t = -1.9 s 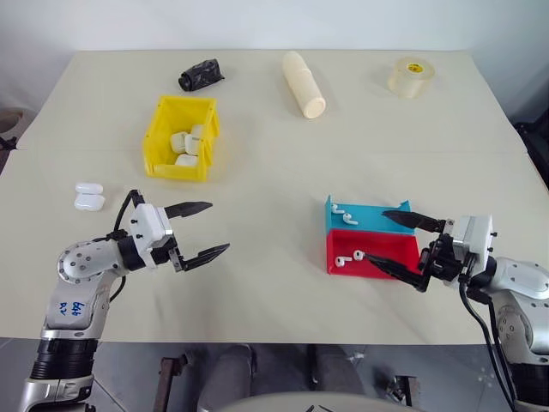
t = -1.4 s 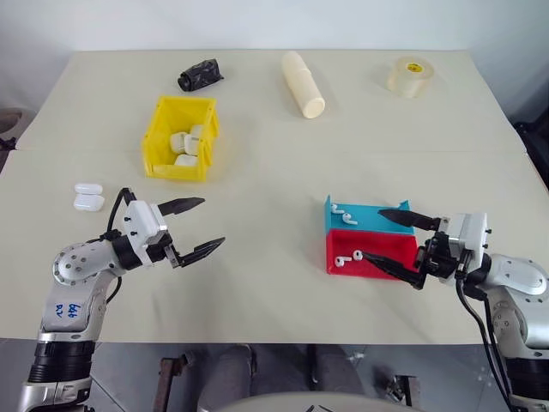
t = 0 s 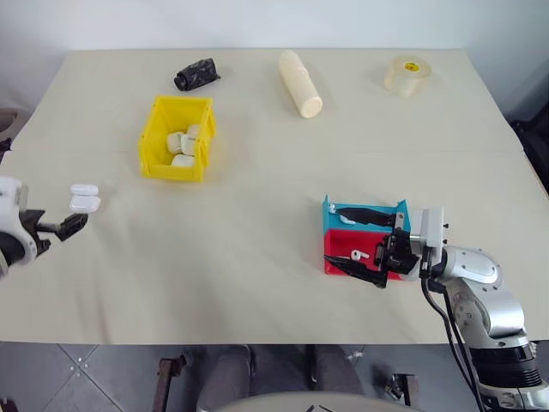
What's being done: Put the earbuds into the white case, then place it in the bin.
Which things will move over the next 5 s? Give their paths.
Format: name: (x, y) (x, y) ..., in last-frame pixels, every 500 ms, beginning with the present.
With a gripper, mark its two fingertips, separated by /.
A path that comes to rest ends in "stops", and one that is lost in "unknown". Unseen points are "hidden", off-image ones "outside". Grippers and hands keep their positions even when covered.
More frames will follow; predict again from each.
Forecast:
white earbud charging case: (89, 197) (79, 203) (80, 200) (80, 200) (96, 194) (150, 191) (223, 206) (296, 220) (303, 233) (294, 242) (293, 242)
left gripper: (82, 220)/(88, 215) (88, 201)/(94, 196) (93, 205)/(102, 204) (94, 206)/(102, 206) (101, 196)/(116, 202) (149, 185)/(168, 204) (224, 194)/(240, 222) (299, 203)/(312, 241) (308, 214)/(318, 255) (300, 222)/(308, 265) (299, 222)/(307, 264)
right gripper: (335, 210)/(323, 256) (336, 205)/(323, 251) (338, 204)/(323, 249) (339, 204)/(323, 250) (340, 206)/(325, 252) (363, 217)/(346, 261) (396, 235)/(375, 279) (428, 254)/(404, 297) (411, 255)/(391, 292) (374, 251)/(360, 275) (364, 246)/(356, 263)

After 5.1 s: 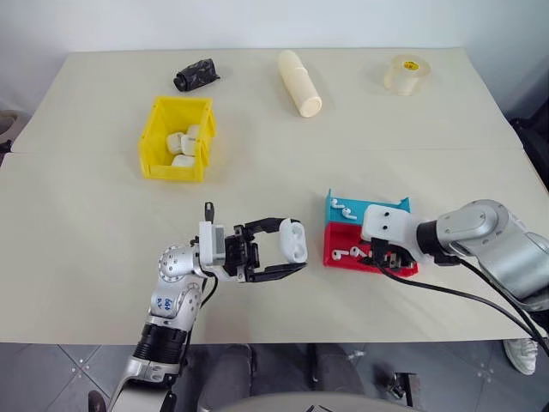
white earbud: (357, 251) (357, 251) (355, 253) (358, 257) (344, 249) (344, 249) (344, 249) (344, 249) (344, 249) hidden hidden
left gripper: (299, 221)/(308, 264) (302, 221)/(310, 264) (302, 221)/(310, 264) (302, 221)/(310, 264) (298, 218)/(305, 260) (296, 217)/(303, 259) stops
right gripper: (364, 245)/(357, 261) (359, 245)/(352, 262) (355, 246)/(352, 260) (355, 249)/(353, 261) (346, 227)/(341, 242) (343, 231)/(342, 250) (340, 236)/(343, 258) (338, 240)/(341, 259) (337, 245)/(339, 259) (332, 247)/(334, 258) (331, 249)/(333, 258)

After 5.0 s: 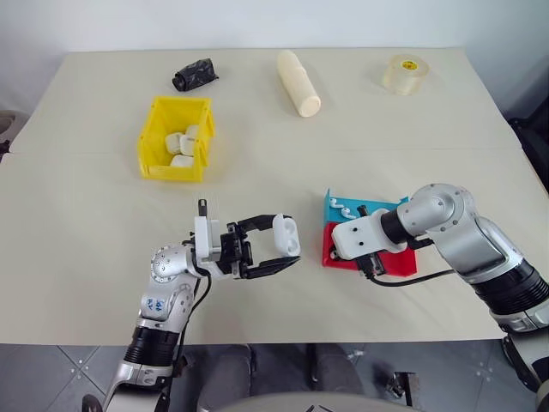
white earbud charging case: (287, 236) (285, 236) (286, 234) (293, 224) (298, 216) (297, 214) (280, 225) (283, 228) (287, 226) (291, 226) (293, 225)
white earbud: (336, 254) hidden (375, 257) (375, 257) hidden hidden (375, 257) stops
white earbud: hidden (342, 249) (336, 212) (320, 198) (305, 196) (310, 194) (346, 226) (357, 244) (352, 244) stops
left gripper: (292, 217)/(300, 257) (290, 217)/(299, 257) (291, 216)/(299, 257) (298, 208)/(308, 247) (302, 202)/(314, 241) (301, 200)/(313, 239) (286, 211)/(295, 248) (288, 212)/(297, 250) (292, 210)/(302, 249) (297, 210)/(308, 250) (298, 208)/(309, 248)
right gripper: (331, 249)/(333, 258) (334, 246)/(335, 255) (333, 207)/(329, 219) (317, 192)/(312, 202) (303, 190)/(298, 200) (307, 188)/(302, 198) (345, 221)/(341, 230) (362, 236)/(359, 253) (372, 226)/(372, 265) (374, 231)/(384, 274) (373, 246)/(384, 271)

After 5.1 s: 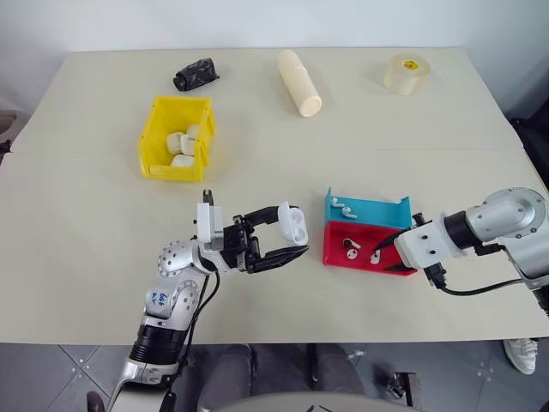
white earbud charging case: (293, 224) (293, 223) (294, 222) (293, 221) (297, 219) (306, 216) (311, 213) (316, 209) (313, 208) stops
white earbud: (375, 257) (374, 256) (373, 255) (365, 258) (354, 217) (338, 183) (330, 187) (322, 191) (320, 188) (320, 192) (319, 192)
left gripper: (298, 208)/(309, 247) (298, 207)/(310, 246) (298, 206)/(310, 244) (298, 205)/(310, 243) (303, 204)/(313, 242) (313, 202)/(319, 242) (317, 199)/(324, 238) (322, 197)/(329, 234) (319, 195)/(326, 232) stops
right gripper: (373, 249)/(383, 270) (369, 252)/(380, 267) (367, 252)/(375, 263) (359, 254)/(365, 265) (350, 211)/(349, 223) (336, 176)/(332, 188) (327, 180)/(323, 191) (319, 184)/(314, 194) (317, 181)/(311, 193) (313, 183)/(302, 209) (344, 185)/(332, 213)

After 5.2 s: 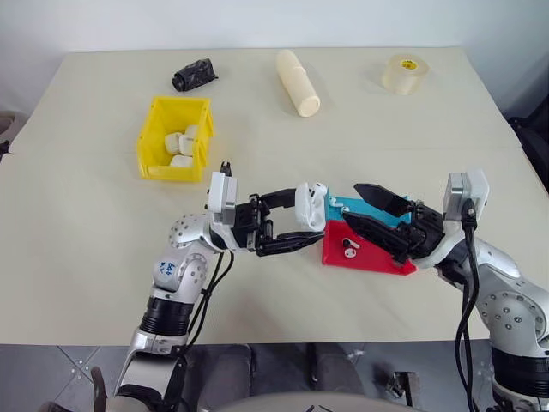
white earbud charging case: (311, 208) (310, 220) (311, 224) (311, 224) (311, 223) (291, 227) (284, 228) (287, 226) (292, 225) (295, 225) (296, 223)
white earbud: (318, 192) (318, 204) (317, 209) (316, 210) (315, 211) (295, 217) (287, 219) (290, 217) (294, 216) (298, 216) (298, 214)
left gripper: (316, 194)/(325, 233) (316, 204)/(323, 246) (317, 209)/(323, 249) (317, 209)/(322, 247) (317, 208)/(322, 246) (297, 212)/(303, 250) (289, 213)/(298, 250) (292, 211)/(302, 248) (296, 210)/(307, 247) (299, 209)/(311, 247) (301, 208)/(311, 246)
right gripper: (354, 185)/(341, 214) (335, 192)/(332, 199) (330, 198)/(328, 203) (326, 203)/(325, 208) (321, 213)/(319, 217) (368, 229)/(361, 247) (408, 218)/(393, 249) (384, 184)/(366, 215) (363, 179)/(346, 206) (355, 194)/(343, 215) (350, 201)/(343, 215)

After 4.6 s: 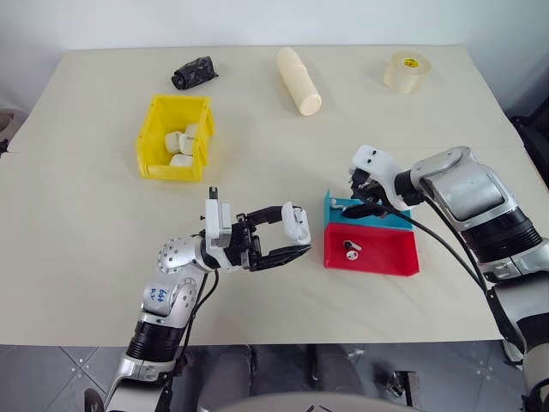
white earbud charging case: (296, 224) (296, 223) (296, 222) (296, 212) (307, 193) (307, 193) (305, 191) (280, 216) (275, 233) (287, 238) (261, 227)
white earbud: (298, 215) (298, 214) (297, 212) (299, 203) (310, 185) (310, 184) (309, 182) (285, 207) (277, 223) hidden hidden
white earbud: (347, 211) (348, 209) (346, 204) (342, 189) (325, 181) (321, 186) (317, 192) (288, 221) (278, 238) hidden hidden
left gripper: (300, 209)/(311, 246) (301, 208)/(311, 245) (300, 206)/(310, 244) (301, 197)/(312, 232) (310, 180)/(323, 215) (310, 179)/(323, 214) (310, 178)/(322, 213) (284, 202)/(290, 235) (280, 220)/(282, 250) (291, 223)/(292, 254) (262, 212)/(271, 242)
right gripper: (353, 197)/(341, 214) (349, 202)/(343, 214) (345, 200)/(341, 209) (341, 183)/(337, 195) (323, 175)/(318, 185) (319, 180)/(314, 189) (317, 186)/(312, 197) (327, 203)/(324, 216) (314, 223)/(312, 227) (300, 232)/(299, 236) (329, 218)/(322, 244)

